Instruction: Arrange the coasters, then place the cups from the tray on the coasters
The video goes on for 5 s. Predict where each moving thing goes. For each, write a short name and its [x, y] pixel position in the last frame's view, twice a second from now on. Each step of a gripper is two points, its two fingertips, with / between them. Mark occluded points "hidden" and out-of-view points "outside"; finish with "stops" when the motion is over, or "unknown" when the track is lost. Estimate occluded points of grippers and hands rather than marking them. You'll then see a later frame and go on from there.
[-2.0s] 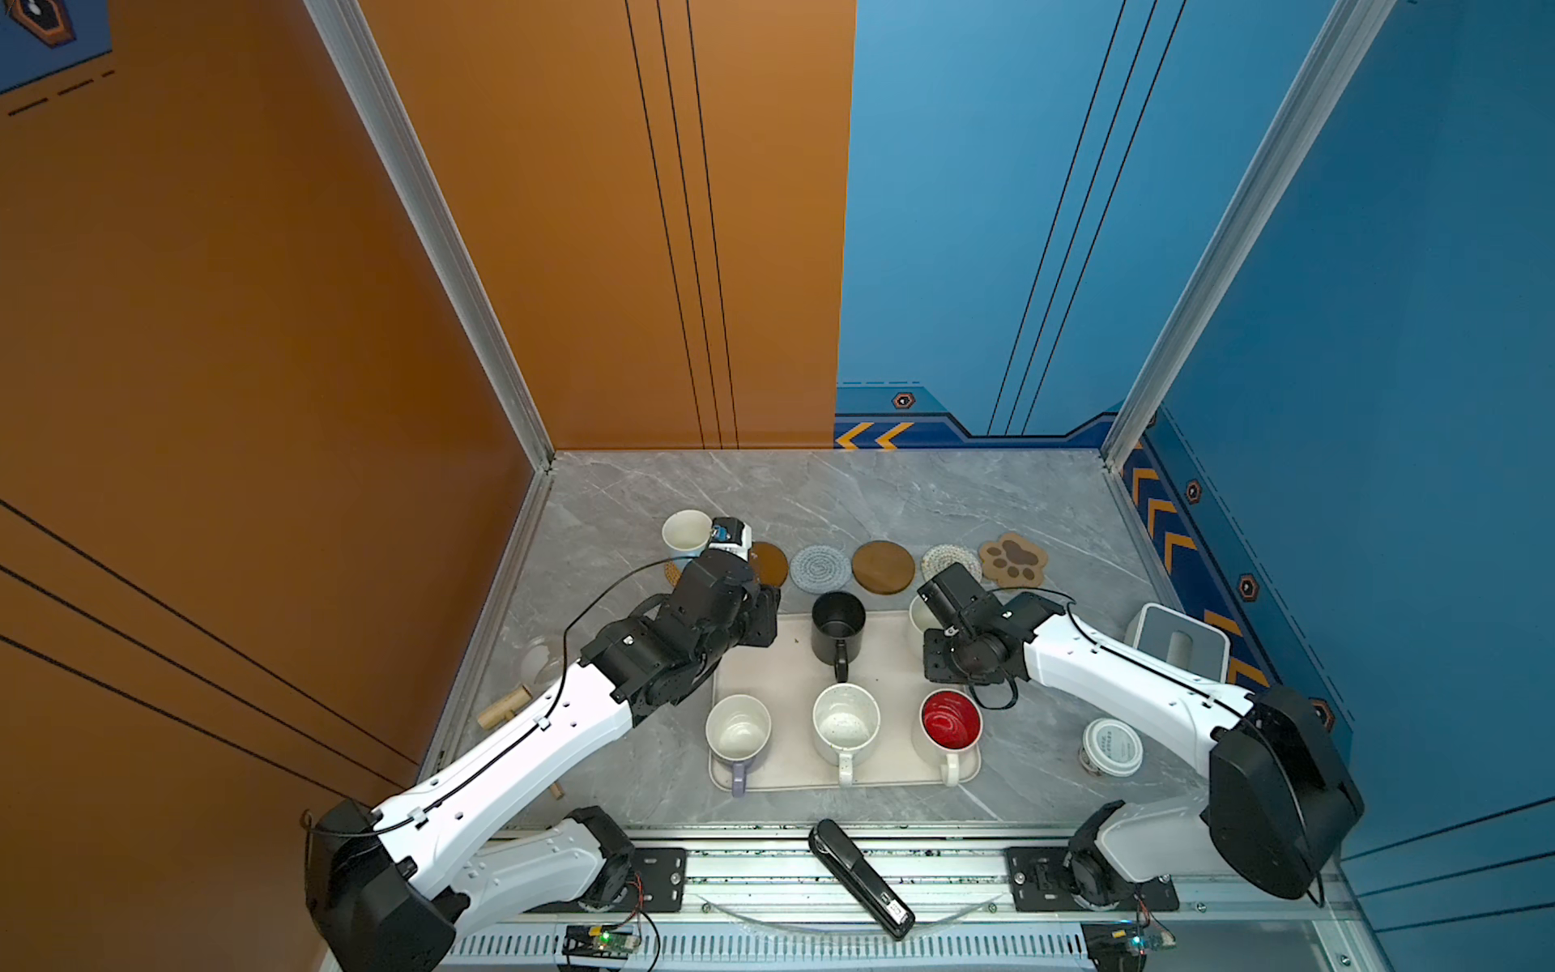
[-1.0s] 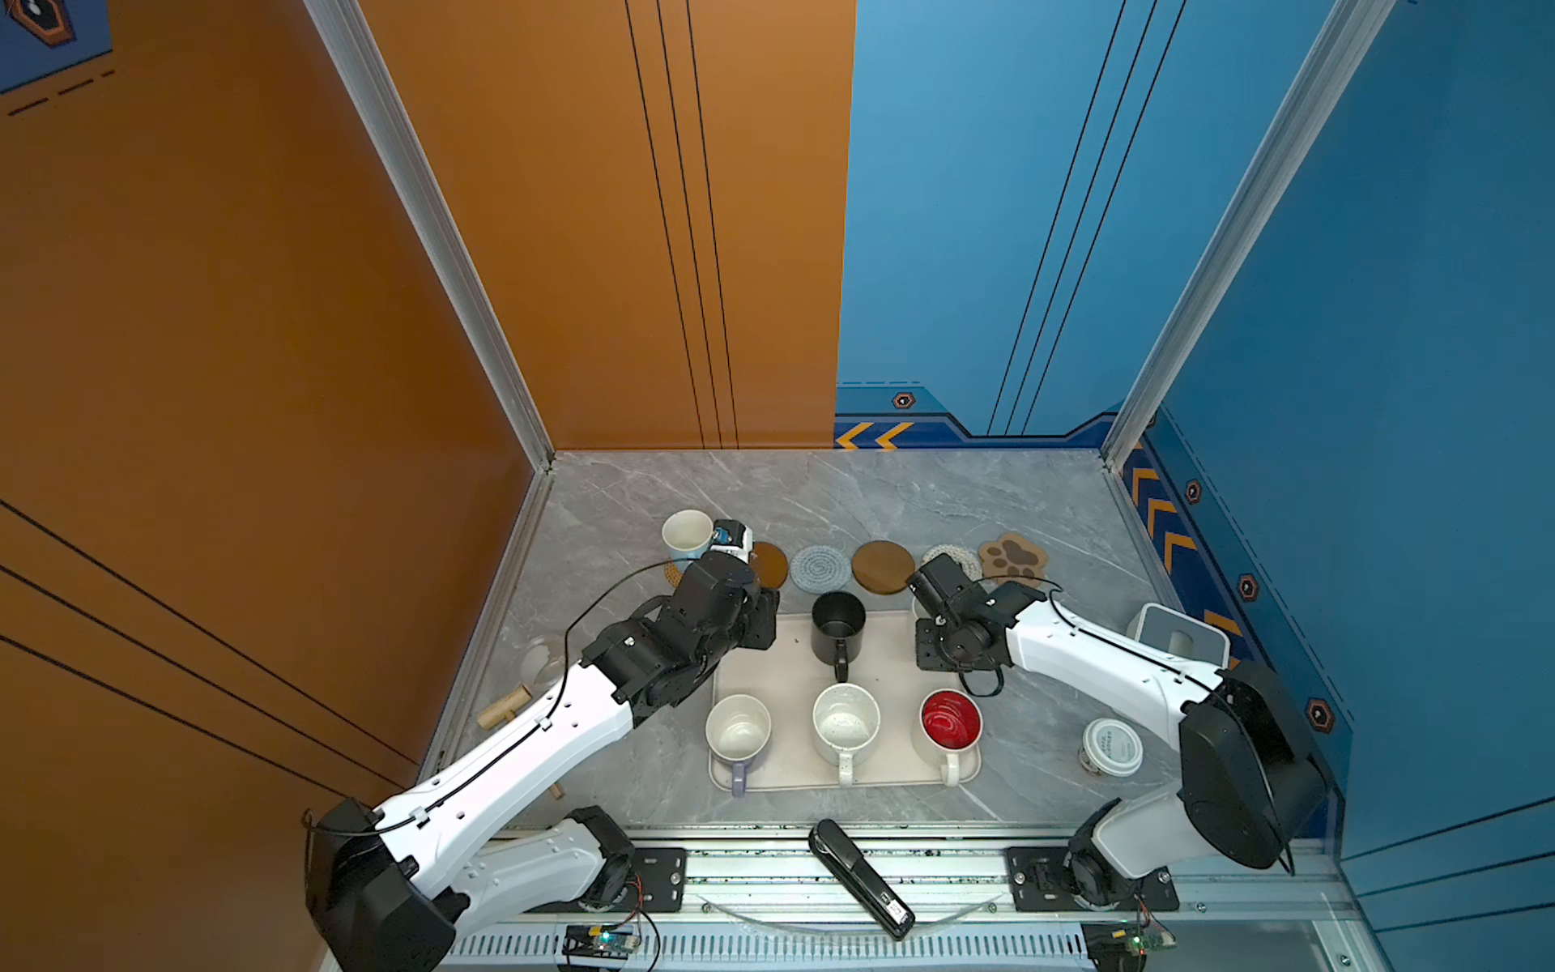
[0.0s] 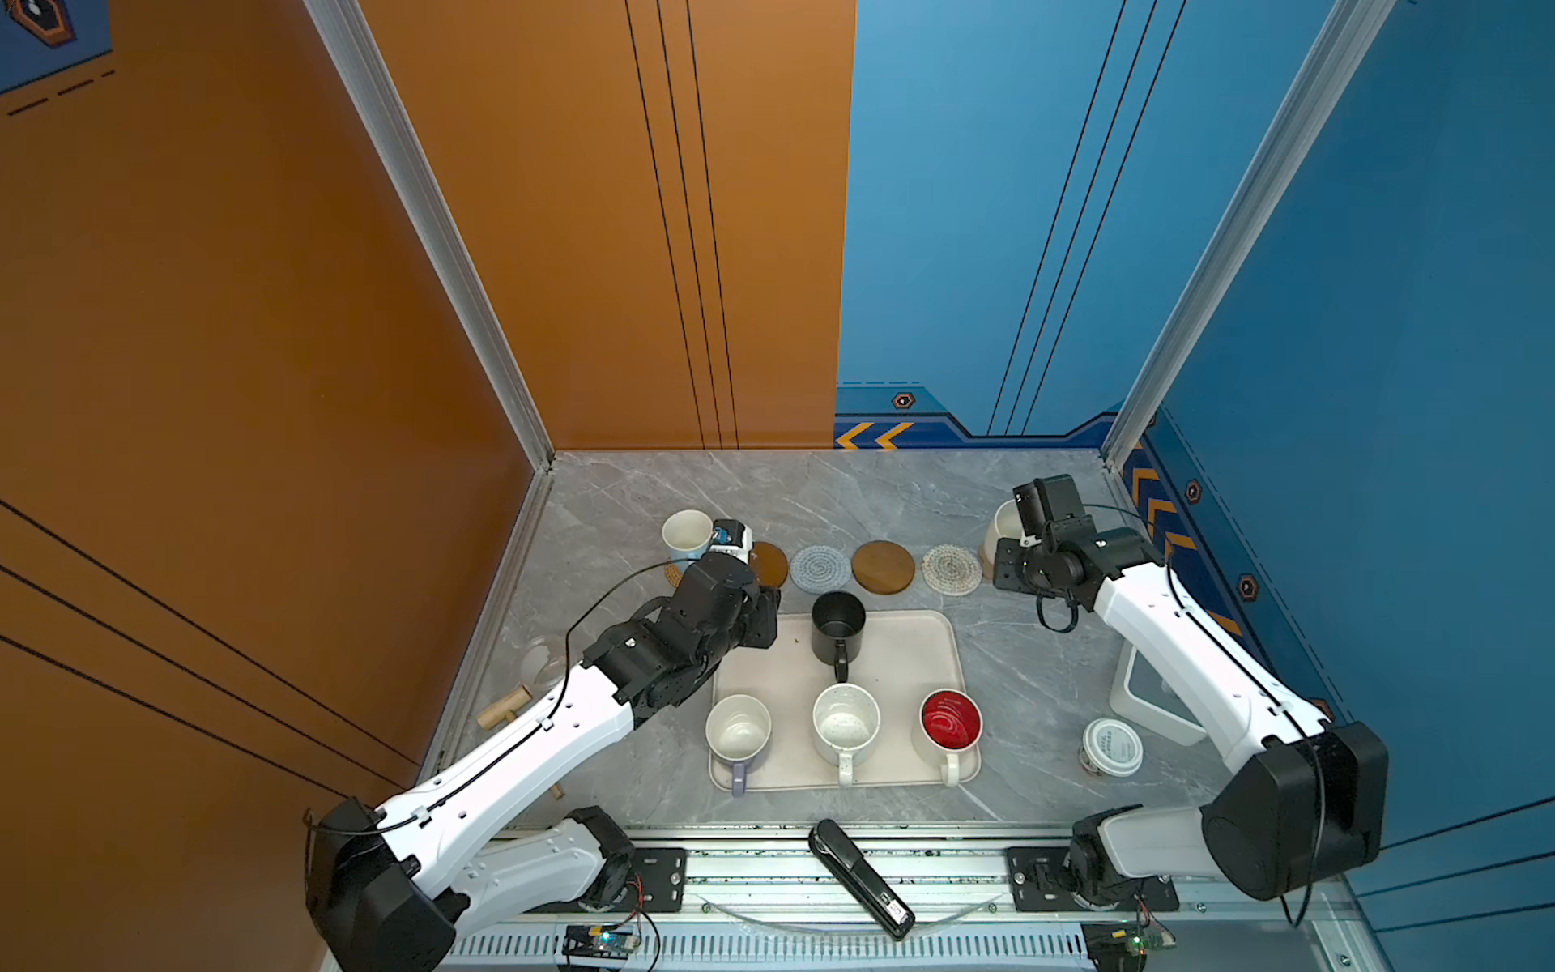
robot's left gripper: [746, 593]/[780, 596] [747, 593]/[780, 595] [748, 594]/[781, 596] [749, 596]/[783, 598] [750, 595]/[784, 597] [751, 596]/[784, 597] [751, 596]/[784, 597] [751, 596]/[785, 598] [798, 612]/[831, 618] [840, 664]/[870, 671] [843, 671]/[870, 674]
robot's right gripper: [1012, 570]/[1018, 570] [1023, 569]/[1029, 570] [1016, 563]/[1021, 564] [1019, 563]/[1024, 564] [1021, 564]/[1026, 565] [1021, 565]/[1026, 566] [1017, 564]/[1030, 567] [1018, 571]/[1039, 576] [1029, 545]/[1055, 553] [1005, 545]/[1031, 556] [1001, 547]/[1026, 557]

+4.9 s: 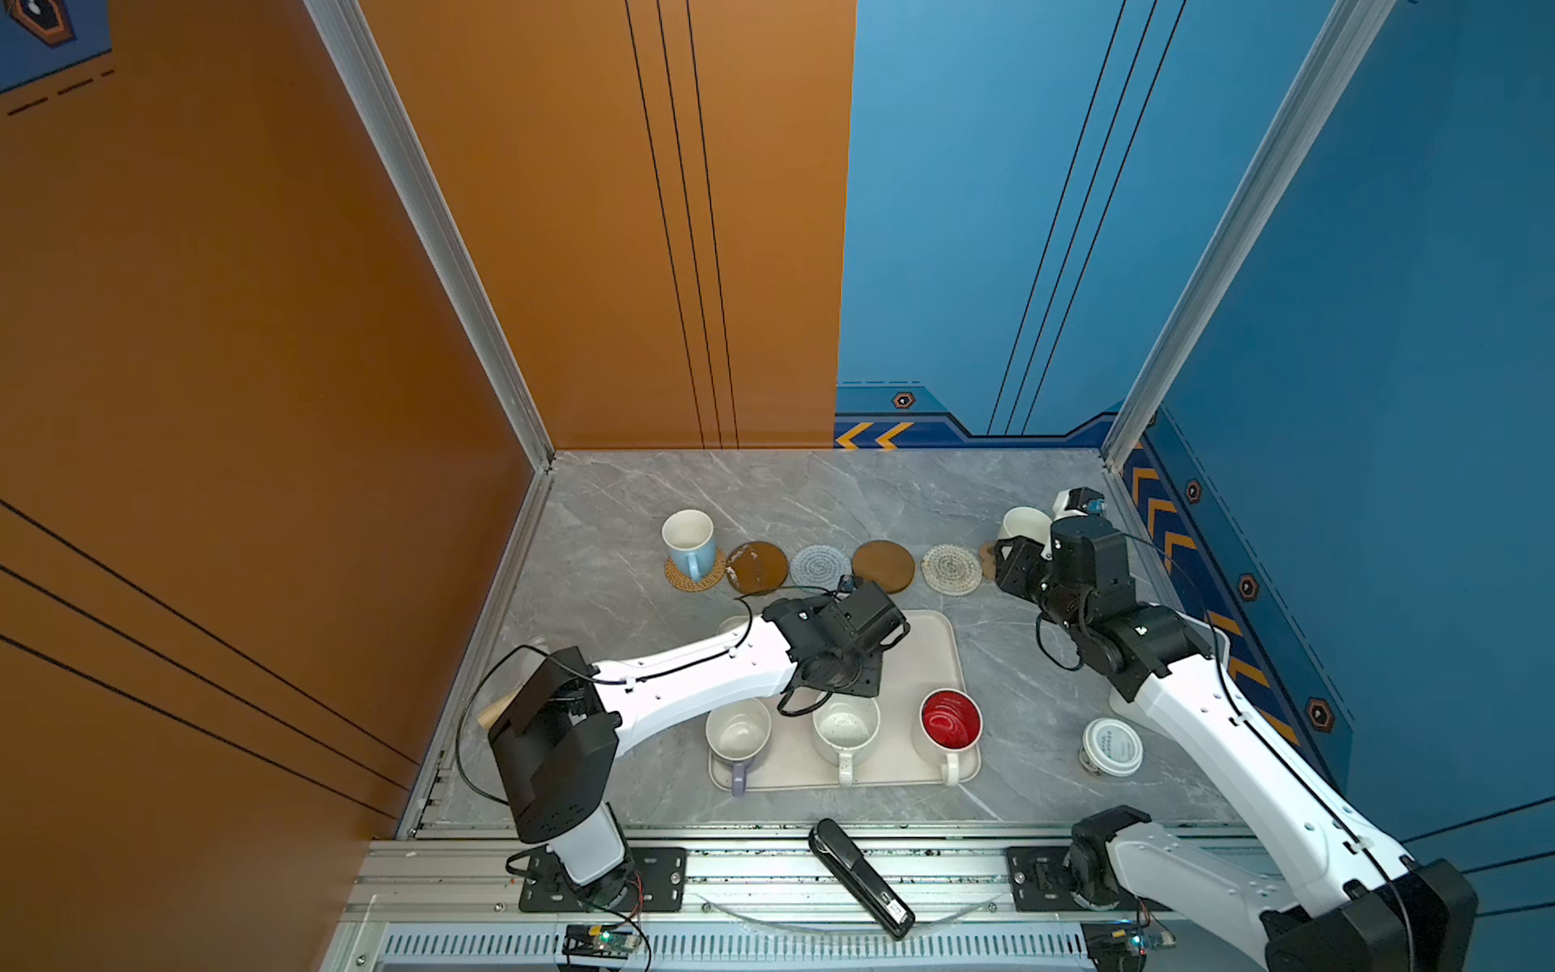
robot's left gripper: [844, 673]/[871, 676] [844, 665]/[870, 667] [837, 658]/[863, 658] [828, 656]/[852, 656] [830, 654]/[854, 654] [832, 657]/[848, 657] [834, 655]/[844, 656] [824, 635]/[834, 636] [794, 600]/[805, 600] [764, 563]/[774, 562] [762, 558]/[771, 557]

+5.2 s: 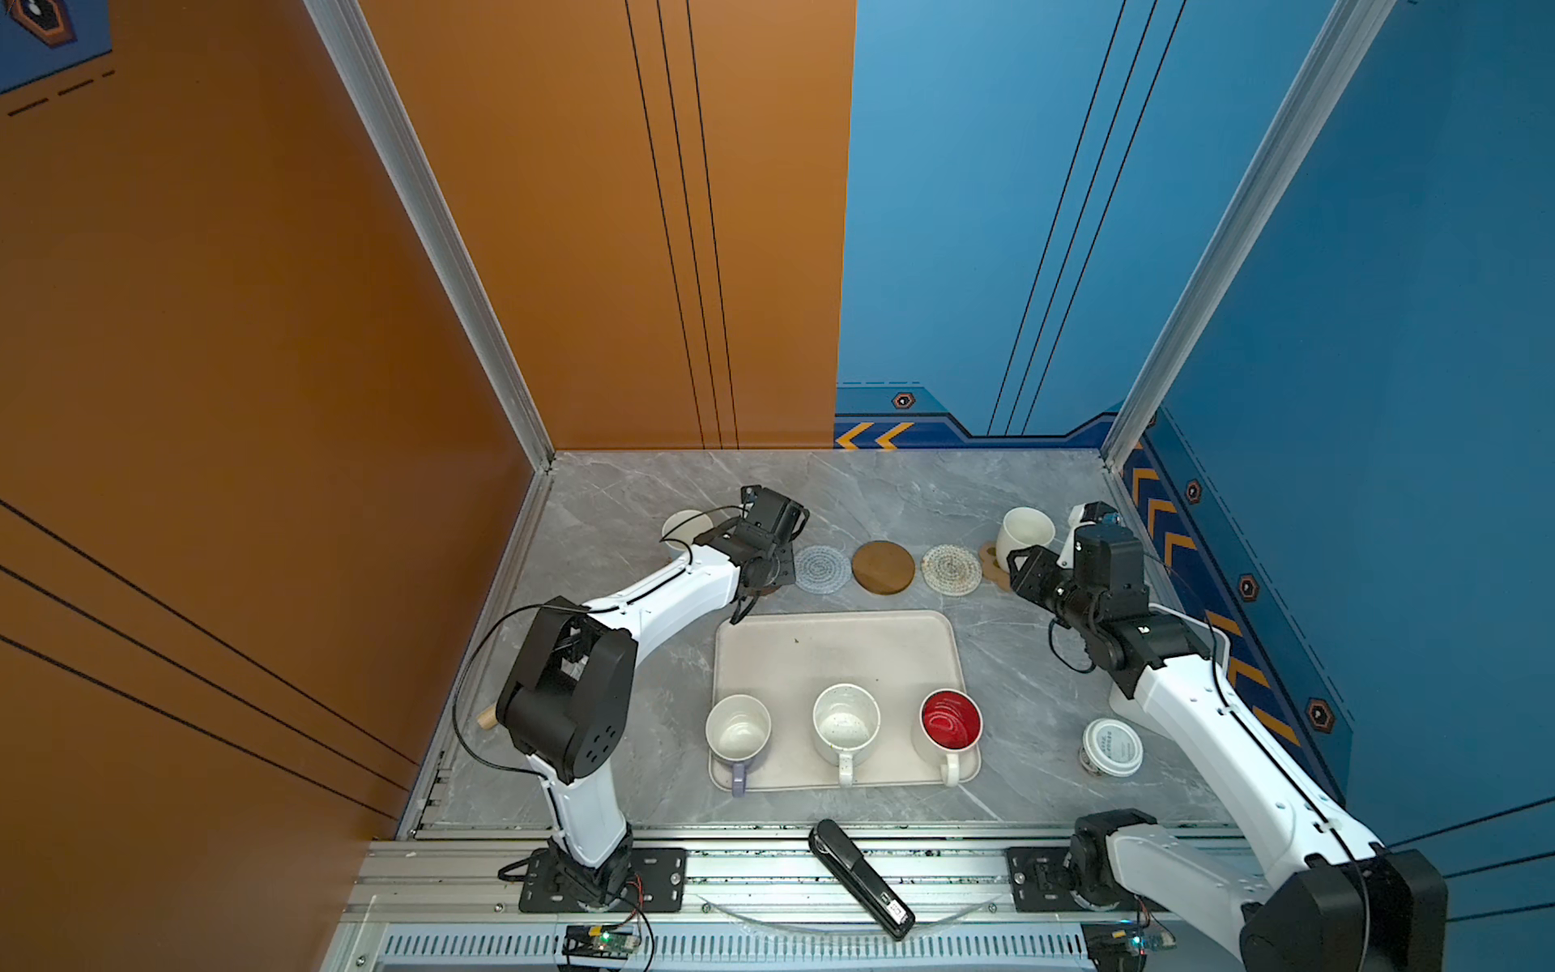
robot's left gripper: [760, 563]/[770, 562] [753, 567]/[762, 566] [755, 571]/[764, 570] [755, 571]/[764, 570] [752, 571]/[765, 570] [746, 561]/[767, 558] [745, 548]/[771, 545] [768, 560]/[799, 561] [790, 573]/[821, 577] [789, 581]/[821, 584] [788, 590]/[819, 593]
robot's right gripper: [1013, 557]/[1033, 567] [1009, 559]/[1030, 569] [1009, 559]/[1030, 570] [1009, 559]/[1029, 570] [1009, 559]/[1029, 570] [1009, 560]/[1030, 571] [964, 575]/[989, 582] [954, 649]/[984, 648] [926, 715]/[956, 712] [941, 767]/[972, 766] [944, 772]/[973, 774]

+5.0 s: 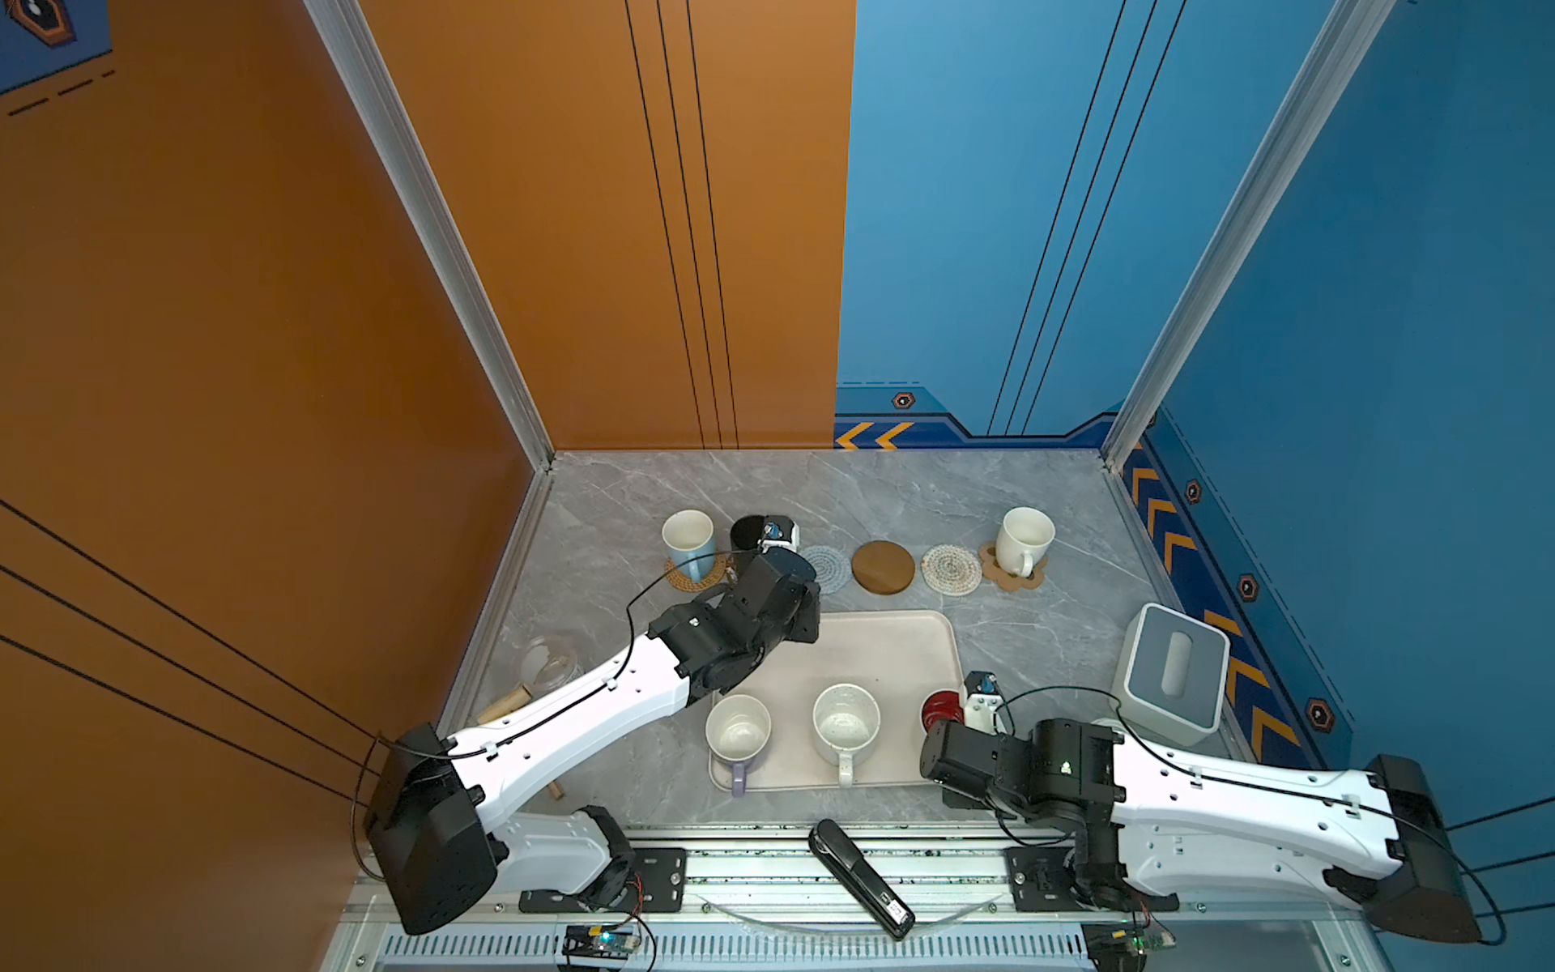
white mug with red interior: [950, 727] hidden hidden hidden hidden hidden hidden hidden [952, 642] [945, 587] [946, 563]
robot's right gripper: [944, 772]/[972, 773] [940, 767]/[968, 769] [940, 768]/[963, 770] [945, 769]/[959, 770] [947, 768]/[955, 769] [952, 767]/[959, 767] [952, 760]/[959, 759] [956, 734]/[964, 733] [950, 681]/[957, 681] [941, 619]/[947, 619] [949, 579]/[955, 580]

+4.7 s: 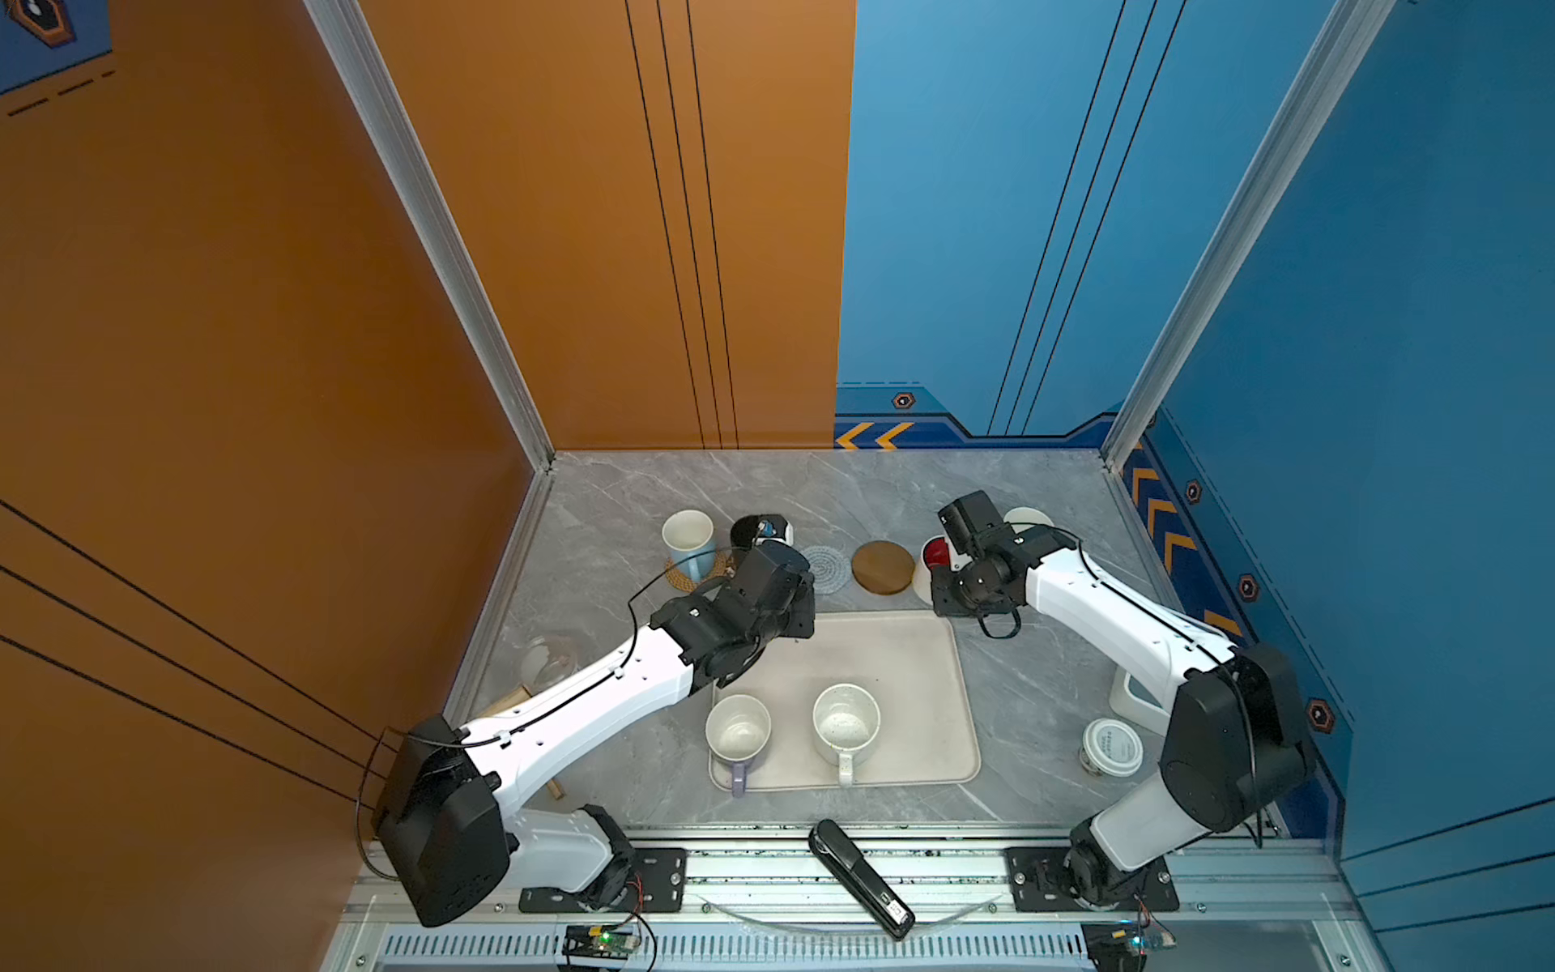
robot's left gripper: [783, 592]/[812, 593] [780, 597]/[809, 598] [777, 600]/[806, 601] [777, 600]/[806, 601] [777, 600]/[806, 601] [777, 600]/[806, 601] [777, 600]/[806, 601] [775, 600]/[804, 601] [785, 616]/[813, 619] [786, 655]/[816, 661] [805, 710]/[835, 721]
robot's right gripper: [945, 602]/[951, 603] [948, 578]/[954, 578] [958, 577]/[964, 577] [959, 581]/[966, 581] [959, 579]/[965, 580] [954, 577]/[964, 578] [949, 579]/[969, 580] [949, 569]/[975, 571] [940, 548]/[969, 552] [919, 544]/[947, 549] [907, 546]/[936, 550]

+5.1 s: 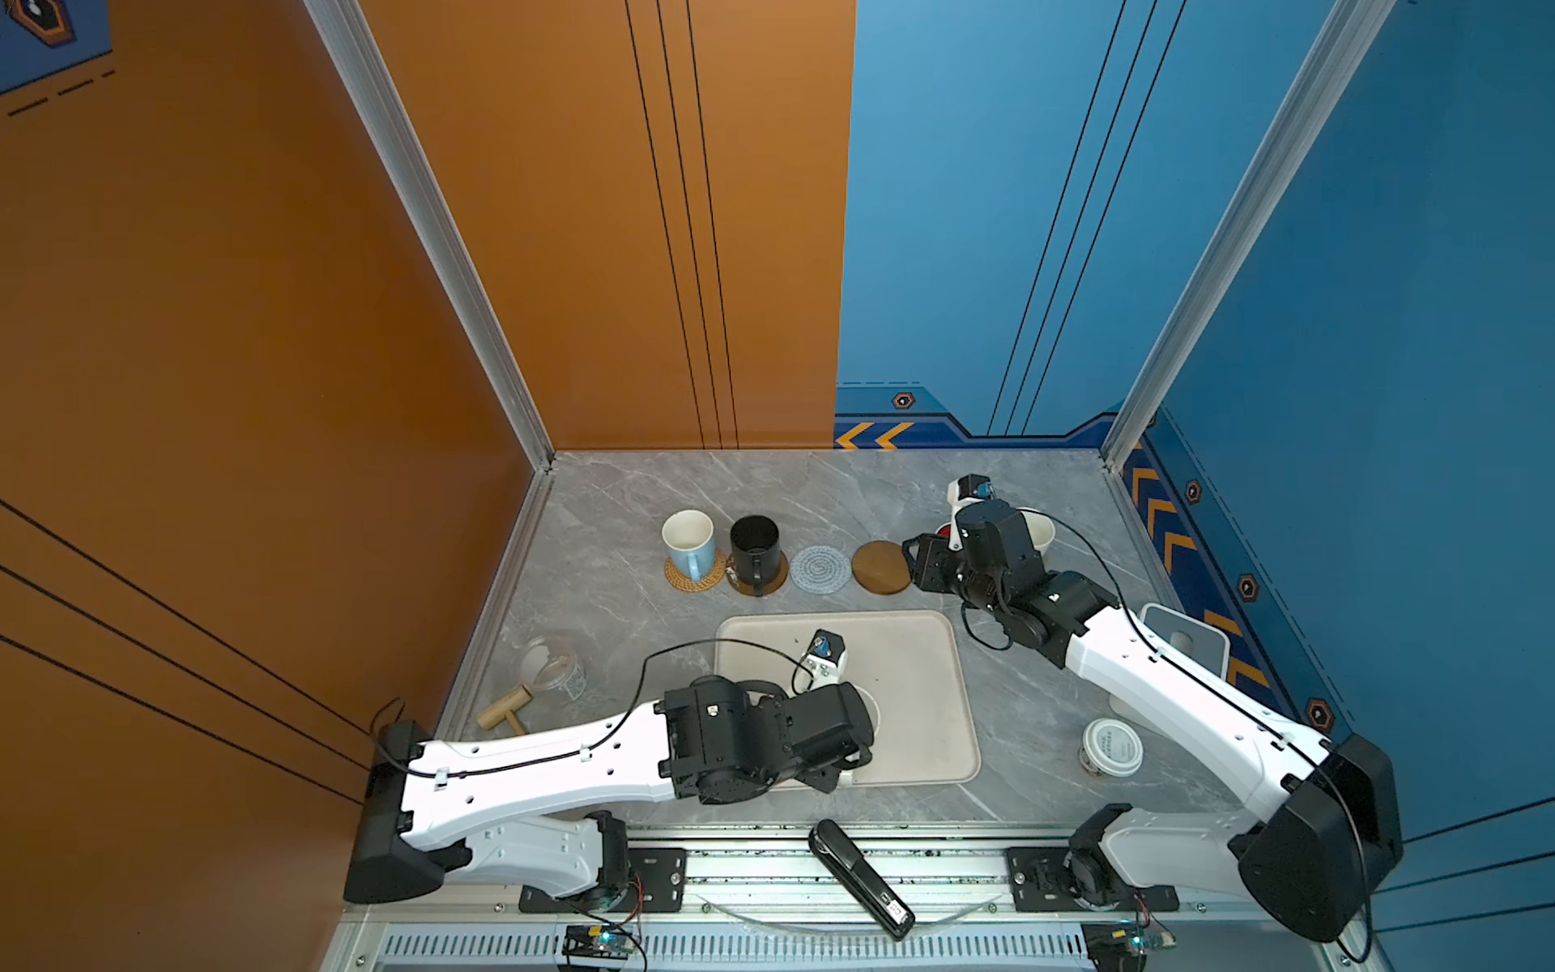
robot's left gripper: [810, 727]/[841, 740] [815, 765]/[850, 780] [826, 762]/[862, 776] [832, 762]/[867, 774] [831, 768]/[862, 778] [831, 768]/[857, 775] [836, 769]/[852, 774] [836, 766]/[847, 769] [825, 738]/[835, 740] [833, 675]/[844, 676] [829, 613]/[839, 614]

